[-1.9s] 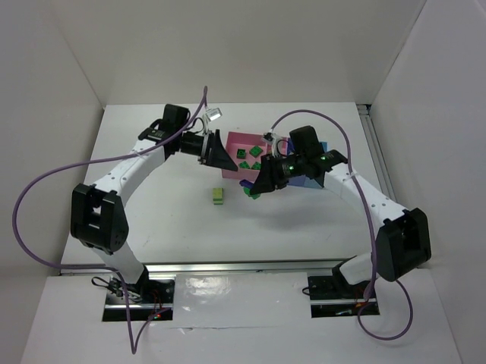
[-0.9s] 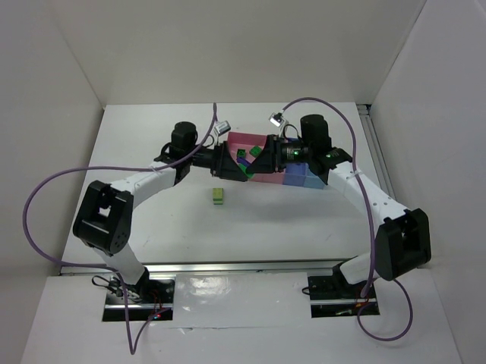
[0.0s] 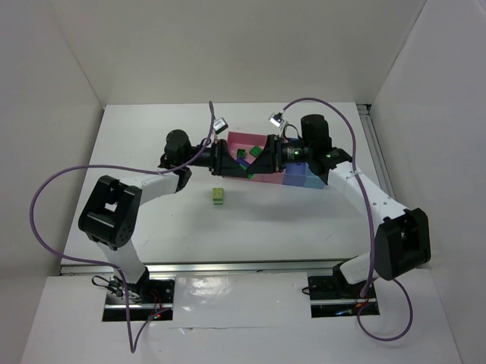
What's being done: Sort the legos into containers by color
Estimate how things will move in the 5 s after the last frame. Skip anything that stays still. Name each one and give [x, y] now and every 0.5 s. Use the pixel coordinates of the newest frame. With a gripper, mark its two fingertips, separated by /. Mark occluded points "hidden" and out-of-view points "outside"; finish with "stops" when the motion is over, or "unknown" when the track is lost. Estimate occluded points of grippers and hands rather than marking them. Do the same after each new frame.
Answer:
dark blue lego brick: [245, 163] [257, 157] [257, 160] hidden hidden [256, 206] [258, 206] [252, 188] [240, 166] [236, 166] [243, 160]
small green lego brick: [243, 168] hidden hidden hidden [229, 164] [229, 164] [229, 164] [229, 164] [229, 164] hidden hidden
green lego brick: [250, 174] [262, 168] [263, 171] [259, 193] [256, 210] [255, 214] [258, 213] [253, 195] [243, 177] [239, 177] [237, 178]
robot's left gripper: [247, 176]/[247, 175] [243, 176]/[243, 176] [239, 171]/[239, 170] [218, 159]/[224, 158] [207, 167]/[215, 165] [206, 167]/[214, 165] [206, 167]/[215, 166] [208, 168]/[217, 167] [224, 178]/[231, 177] [233, 174]/[234, 174] [235, 173]/[235, 173]
robot's right gripper: [247, 170]/[250, 169] [259, 164]/[262, 165] [260, 167]/[263, 167] [248, 193]/[255, 193] [246, 205]/[262, 202] [247, 201]/[263, 198] [253, 207]/[263, 207] [252, 200]/[261, 200] [239, 172]/[245, 170] [235, 168]/[239, 168] [234, 166]/[238, 167]

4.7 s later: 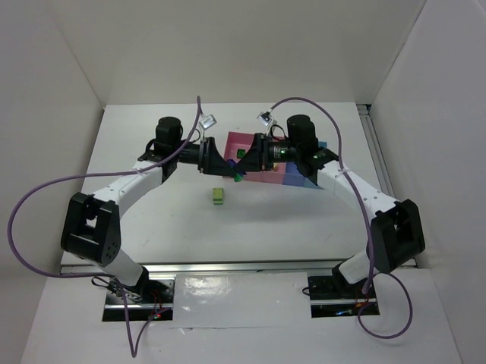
dark blue lego brick: [235, 166] [246, 157] [254, 152] hidden [312, 166] [315, 172] stops
green lego brick: [238, 177] [237, 179] [238, 174] [246, 154] [241, 154] [238, 164] [238, 165] [238, 165] [238, 165] hidden hidden
square lime lego brick: [218, 193] [218, 193] [218, 193] [218, 193] [218, 193] [218, 193] [218, 193] [218, 193] [221, 185] [227, 169] [237, 166]
wide green lego brick: [218, 198] [218, 198] [218, 198] [218, 198] [218, 198] [218, 198] [218, 198] [218, 198] [223, 189] [234, 168] [245, 167]
sloped lime lego brick: [218, 200] [218, 200] [218, 200] [218, 200] [218, 200] [218, 200] [218, 200] [218, 200] [224, 191] [238, 171] [251, 170]
long green lego brick: [218, 202] [218, 202] [218, 202] [218, 202] [218, 202] [218, 202] [218, 202] [218, 202] [225, 192] [241, 171] [255, 171]
robot's left gripper: [235, 173]/[235, 173] [235, 174]/[236, 174] [235, 175]/[236, 175] [245, 148]/[248, 148] [235, 152]/[239, 151] [231, 151]/[246, 149] [213, 170]/[233, 171] [208, 190]/[224, 192] [215, 191]/[221, 192] [229, 160]/[232, 160] [241, 163]/[242, 162]
robot's right gripper: [234, 168]/[237, 168] [236, 167]/[239, 167] [265, 146]/[272, 149] [308, 155]/[316, 158] [312, 156]/[325, 161] [310, 154]/[325, 159] [309, 154]/[326, 160] [304, 155]/[322, 161] [302, 156]/[319, 160] [263, 164]/[275, 163] [258, 165]/[263, 164]

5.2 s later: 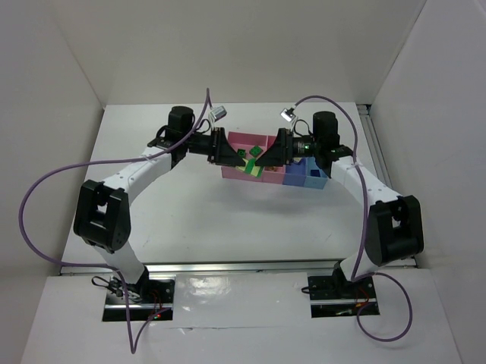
square lime lego brick: [241, 165] [242, 164] [243, 164] [227, 191] [212, 206] [208, 204] stops
wide green lego brick: [250, 166] [250, 166] [251, 185] [268, 222] [280, 233] [280, 233] [280, 233] [278, 229] [281, 229] stops
sloped lime lego brick: [256, 170] [258, 172] [263, 174] [270, 183] [264, 205] [262, 220] stops
long green lego brick: [260, 171] [263, 173] [269, 173] [275, 182] [270, 202] [262, 221] [260, 228] stops
robot's left gripper: [243, 165]/[244, 164] [243, 163]/[244, 162] [245, 163]/[246, 163] [231, 188]/[234, 187] [206, 207]/[210, 207] [199, 197]/[217, 197] [199, 188]/[217, 188] stops
robot's right gripper: [255, 163]/[259, 162] [250, 165]/[251, 165] [259, 163]/[261, 164] [265, 173]/[269, 174] [260, 198]/[267, 197] [255, 202]/[275, 198] [268, 225]/[289, 224] [266, 226]/[281, 226] [265, 223]/[282, 222] [276, 225]/[294, 225] [279, 236]/[301, 236]

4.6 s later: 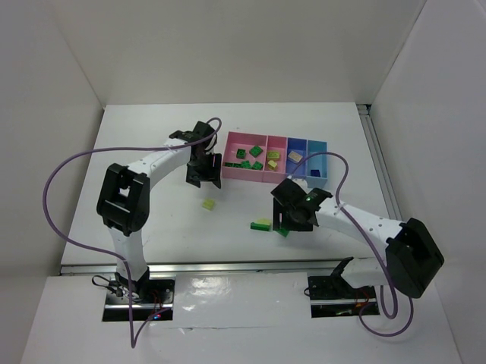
square lime lego brick: [208, 204] [208, 204] [208, 204] [208, 204] [208, 204] [208, 204] [208, 204] hidden hidden [276, 160] hidden
wide green lego brick: [282, 230] [285, 227] [287, 224] hidden [251, 155] stops
robot's left gripper: [201, 186]/[218, 186] [202, 187]/[218, 187] [202, 187]/[218, 187] [200, 186]/[217, 186] [191, 184]/[210, 183] [189, 182]/[208, 181] [164, 182]/[182, 175] [164, 182]/[181, 174] [167, 183]/[184, 176] [170, 183]/[187, 176] [175, 182]/[192, 176]
robot's right gripper: [278, 228]/[298, 229] [280, 234]/[301, 233] [283, 226]/[292, 225] [266, 184]/[275, 184] [242, 154]/[258, 153] [253, 182]/[272, 178] [215, 218]/[231, 205] [207, 204]/[213, 199] [242, 162]/[251, 160] [272, 154]/[287, 155] [264, 170]/[279, 169]

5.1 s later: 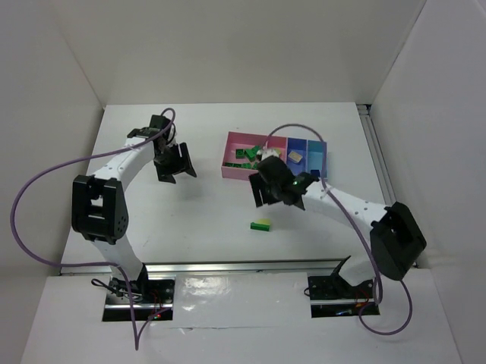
sloped lime lego brick: [263, 221] hidden hidden hidden hidden hidden hidden [252, 198] [247, 195] [249, 195] [260, 189]
long green lego brick: [260, 227] [260, 227] [262, 223] [252, 205] [249, 203] [248, 202] [248, 202] [245, 200] [241, 197] [242, 198] [243, 193]
robot's left gripper: [176, 182]/[193, 176] [186, 181]/[203, 177] [195, 186]/[211, 183] [217, 192]/[230, 186] [237, 201]/[243, 193] [244, 198]/[247, 194] [245, 197]/[247, 195] [236, 189]/[237, 187] [236, 191]/[236, 190] [238, 192]/[238, 191] [238, 188]/[238, 187]
robot's right gripper: [257, 199]/[274, 194] [261, 229]/[276, 220] [256, 223]/[268, 216] [252, 209]/[259, 205] [249, 205]/[257, 201] [247, 203]/[255, 199] [247, 202]/[257, 197] [245, 190]/[260, 184] [247, 190]/[254, 189] [244, 197]/[246, 197] [264, 183]/[267, 184]

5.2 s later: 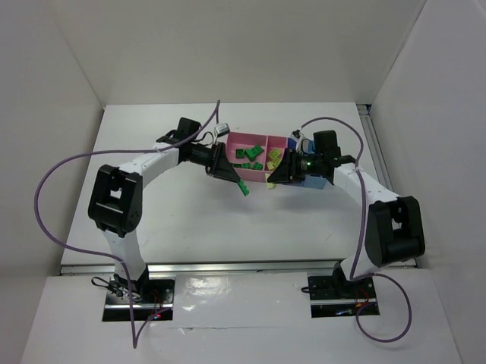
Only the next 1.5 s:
sloped lime lego brick: [271, 182] [277, 164] stops
long green lego brick: [242, 187] [239, 166] [244, 162] [244, 162]
robot's left gripper: [238, 181]/[238, 180] [233, 145]/[236, 143] [229, 147]/[244, 141] [205, 146]/[223, 144]
robot's right gripper: [268, 179]/[273, 180] [282, 142]/[289, 143] [264, 147]/[285, 149] [310, 131]/[335, 142]

